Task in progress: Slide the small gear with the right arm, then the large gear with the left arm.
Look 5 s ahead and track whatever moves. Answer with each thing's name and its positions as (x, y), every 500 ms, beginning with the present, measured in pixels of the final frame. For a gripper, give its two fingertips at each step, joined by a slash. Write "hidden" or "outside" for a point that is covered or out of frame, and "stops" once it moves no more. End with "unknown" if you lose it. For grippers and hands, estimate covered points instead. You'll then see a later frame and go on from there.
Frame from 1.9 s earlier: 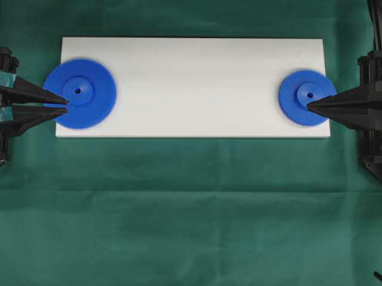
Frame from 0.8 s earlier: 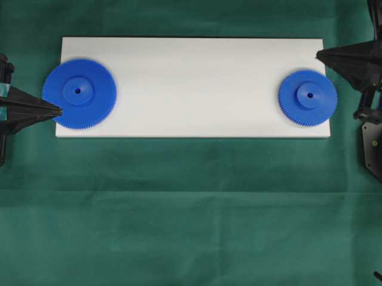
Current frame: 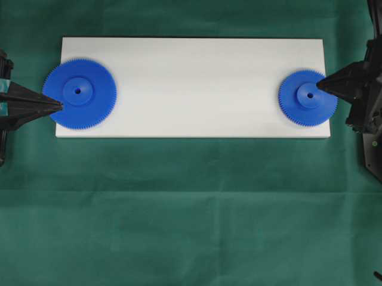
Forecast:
small blue gear: (308, 98) (308, 98) (308, 98) (308, 98) (307, 97) (306, 97) (305, 97) (305, 94) (279, 89) (210, 84) (164, 88)
right gripper: (316, 84)/(316, 86) (318, 91)/(318, 93) (315, 94)/(315, 97) (310, 94)/(310, 97) (307, 94)/(307, 96) (304, 93)/(304, 95) (305, 92)/(305, 94) (303, 89)/(303, 92) (277, 85)/(277, 87) (208, 79)/(208, 82) (163, 84)/(163, 86)

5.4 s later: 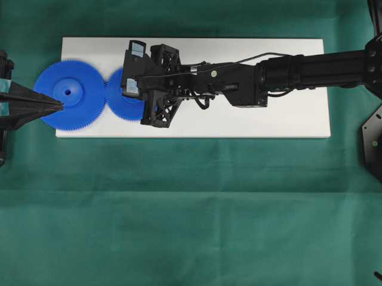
small blue gear: (135, 94) (135, 94) (142, 95) (180, 94) (239, 90) (273, 89) (292, 90) (301, 89) stops
right gripper: (133, 89)/(133, 92) (133, 89)/(133, 92) (140, 90)/(140, 93) (178, 89)/(178, 92) (237, 86)/(237, 88) (272, 84)/(272, 86) (291, 84)/(291, 87) (300, 84)/(300, 86) (298, 79)/(298, 81) (293, 72)/(293, 75) (288, 74)/(288, 76)

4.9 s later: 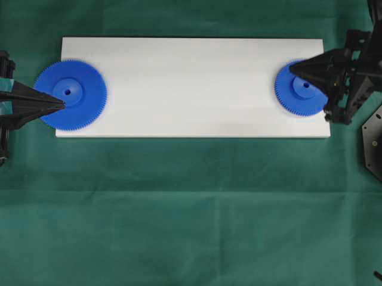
large blue gear: (70, 95) (70, 95) (70, 95) (70, 95) (70, 95) (70, 95) (72, 94) (94, 91) (123, 88) (212, 91) (243, 93)
left gripper: (65, 104)/(65, 107) (65, 100)/(65, 103) (64, 87)/(64, 89) (61, 76)/(61, 78) (60, 83)/(60, 85) (65, 88)/(65, 91) (72, 90)/(72, 92) (95, 87)/(95, 89) (125, 84)/(125, 87) (214, 86)/(214, 89) (245, 88)/(245, 90)
right gripper: (289, 67)/(289, 70) (285, 91)/(285, 93) (285, 96)/(285, 99) (285, 98)/(285, 100) (285, 98)/(285, 101) (285, 99)/(285, 102) (285, 100)/(285, 102) (285, 100)/(285, 103) (285, 101)/(285, 103) (285, 102)/(285, 104) (286, 106)/(286, 108)

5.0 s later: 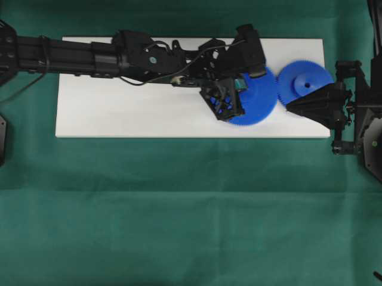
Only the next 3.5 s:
large blue gear: (244, 93) (249, 92) (244, 93) (187, 93) (109, 88) (71, 95) (65, 97) (65, 97)
left gripper: (247, 88)/(247, 90) (251, 87)/(251, 89) (247, 88)/(247, 90) (188, 88)/(188, 91) (110, 84)/(110, 86) (72, 89)/(72, 91) (73, 88)/(73, 91) (82, 84)/(82, 86)

